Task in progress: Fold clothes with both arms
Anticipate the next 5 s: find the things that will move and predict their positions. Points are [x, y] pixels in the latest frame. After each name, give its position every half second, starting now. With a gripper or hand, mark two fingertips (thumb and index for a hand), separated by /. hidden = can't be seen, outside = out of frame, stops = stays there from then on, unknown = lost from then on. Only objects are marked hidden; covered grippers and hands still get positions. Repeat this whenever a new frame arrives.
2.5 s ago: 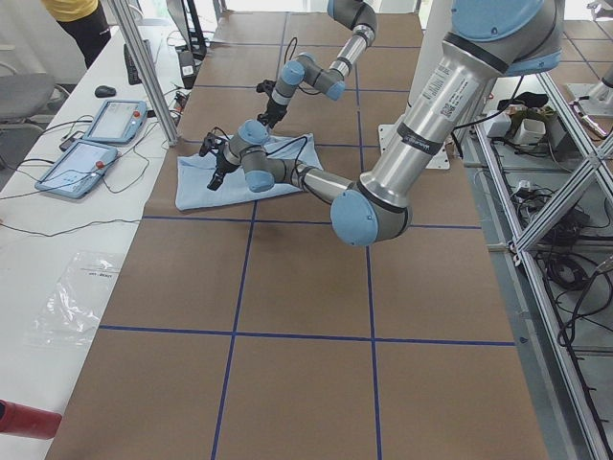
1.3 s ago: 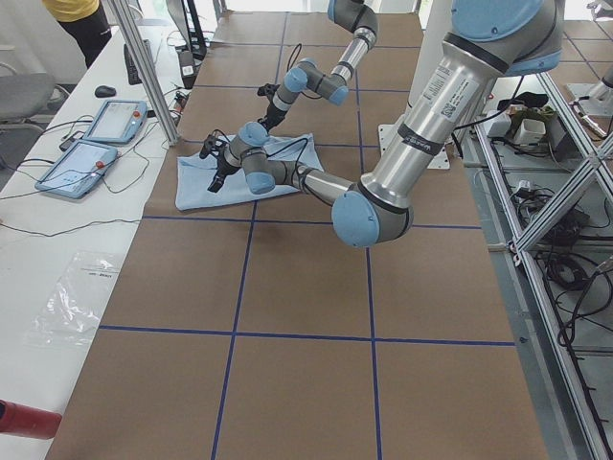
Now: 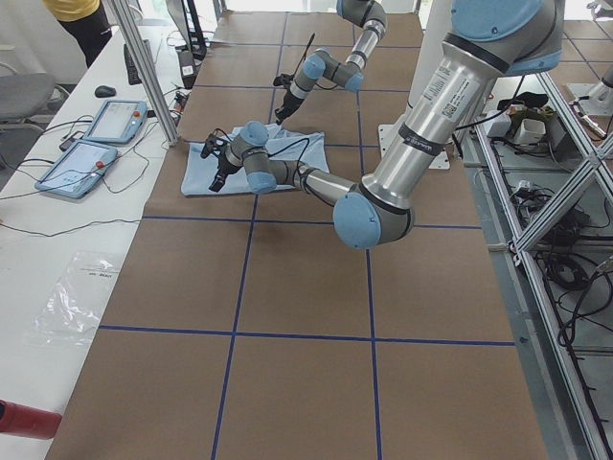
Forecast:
light blue shirt: [255, 163] [266, 150] [274, 142] stops
robot's right gripper: [274, 126]/[274, 126] [296, 111]/[296, 111] [294, 108]/[297, 106] [288, 111]/[296, 102] [288, 114]/[295, 103] [289, 118]/[292, 106] [306, 126]/[302, 109] [311, 134]/[304, 118] [318, 136]/[312, 123] [322, 137]/[315, 124] [320, 125]/[320, 125]

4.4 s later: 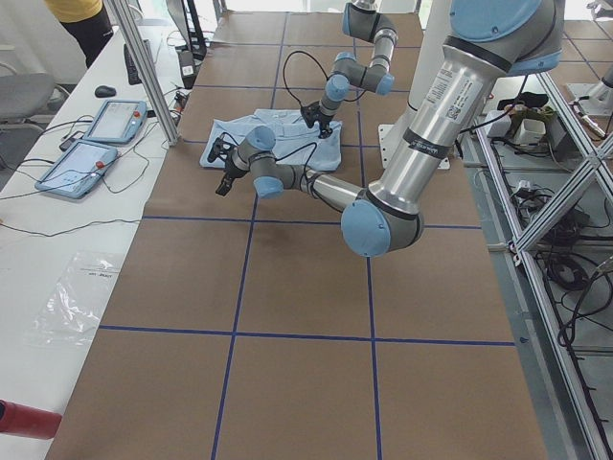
robot's left gripper: [218, 193]/[226, 174] [219, 194]/[227, 175] [219, 194]/[227, 174] [219, 193]/[227, 174] [219, 193]/[227, 174] [219, 194]/[227, 175] [219, 194]/[227, 175] [219, 194]/[227, 175] [219, 194]/[227, 175] [220, 193]/[228, 175] [233, 174]/[240, 154]
robot's right gripper: [321, 137]/[314, 124] [321, 129]/[318, 124] [321, 121]/[321, 121] [320, 107]/[320, 106] [310, 110]/[306, 97] [291, 123]/[288, 108] [297, 124]/[292, 109] [300, 123]/[296, 112] [293, 112]/[292, 110] [295, 97]/[293, 91] [291, 98]/[290, 85]

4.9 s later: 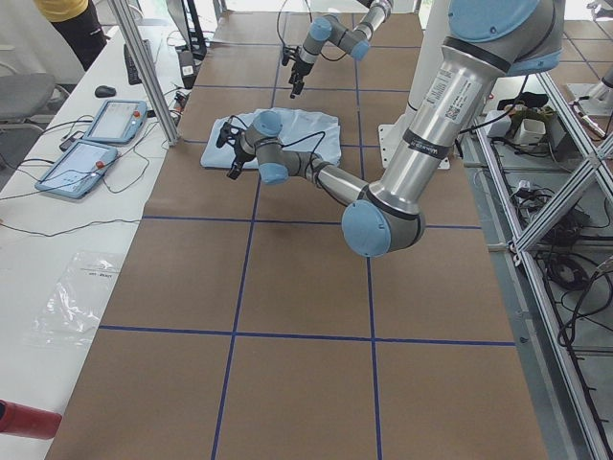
robot's left gripper: [228, 178]/[236, 158] [280, 162]/[283, 142] [319, 168]/[319, 150] [324, 167]/[324, 156] [328, 167]/[328, 157] [331, 166]/[331, 158] stops
robot's right gripper: [292, 98]/[290, 85] [287, 97]/[290, 87] [287, 97]/[290, 87] [287, 97]/[290, 87] [287, 97]/[290, 87] [288, 99]/[292, 89] [300, 107]/[307, 101] [321, 121]/[331, 118] [332, 129]/[342, 126] [331, 132]/[342, 128] [329, 131]/[337, 129]

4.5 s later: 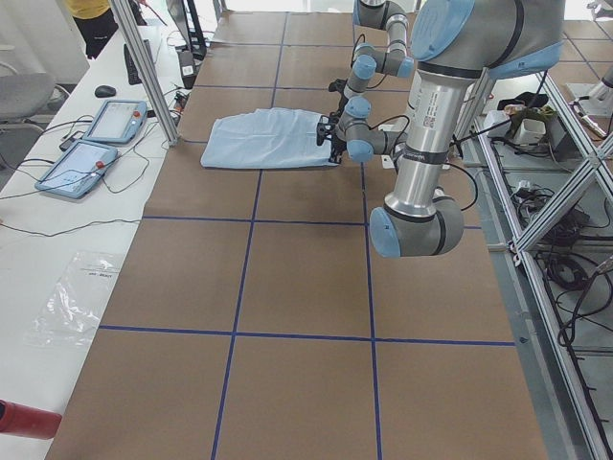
light blue shirt: [273, 139] [273, 138] [272, 138] [275, 136] [288, 139] [300, 143] [301, 144] [295, 144] [289, 144] stops
robot's left gripper: [330, 161]/[330, 161] [330, 161]/[330, 161] [330, 161]/[330, 161] [335, 143]/[335, 143] [352, 115]/[352, 115] [341, 120]/[341, 120] [297, 142]/[297, 141] [274, 152]/[274, 152] [258, 160]/[258, 160] [246, 165]/[249, 154] [256, 166]/[261, 150]
robot's right gripper: [331, 132]/[342, 128] [329, 131]/[337, 129] [330, 131]/[330, 130] [327, 121]/[328, 121] [352, 92]/[352, 92] [339, 93]/[339, 93] [303, 108]/[304, 108] [284, 120]/[284, 120] [267, 122]/[267, 122] [254, 119]/[260, 116] [250, 115]/[262, 107]

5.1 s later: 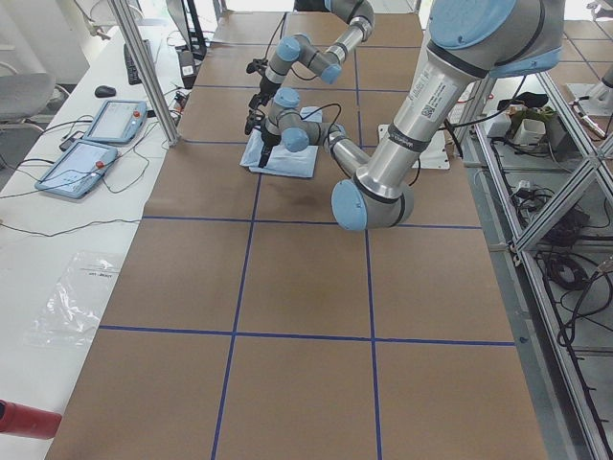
robot's left gripper: [259, 166]/[264, 150] [256, 173]/[260, 157] [231, 174]/[234, 159] [212, 174]/[218, 159] [220, 173]/[232, 158] [215, 196]/[233, 180] [219, 216]/[237, 198] [223, 216]/[242, 198] [217, 253]/[236, 230] [225, 302]/[243, 274] [263, 314]/[275, 282]
robot's right gripper: [251, 114]/[263, 107] [254, 112]/[265, 105] [255, 112]/[266, 105] [254, 111]/[265, 103] [252, 80]/[259, 70] [267, 35]/[269, 26] [274, 25]/[276, 16] [277, 32]/[280, 24] [292, 13]/[291, 3] [317, 10]/[317, 1] [317, 11]/[318, 3]

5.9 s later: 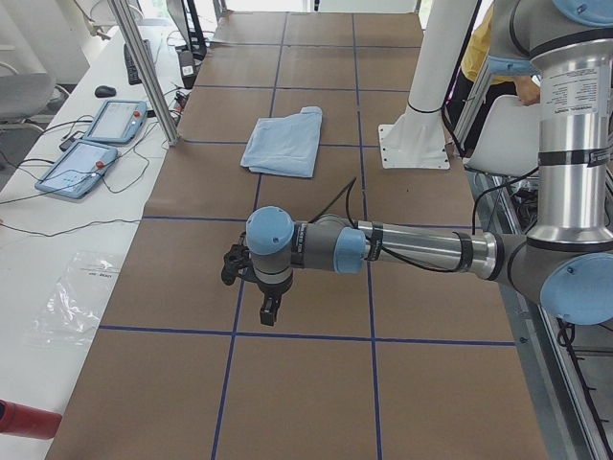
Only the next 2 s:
human hand: [522, 100]/[527, 105] [517, 134]/[523, 139] [530, 174]/[533, 182] [521, 170]/[524, 178] [505, 152]/[508, 159]

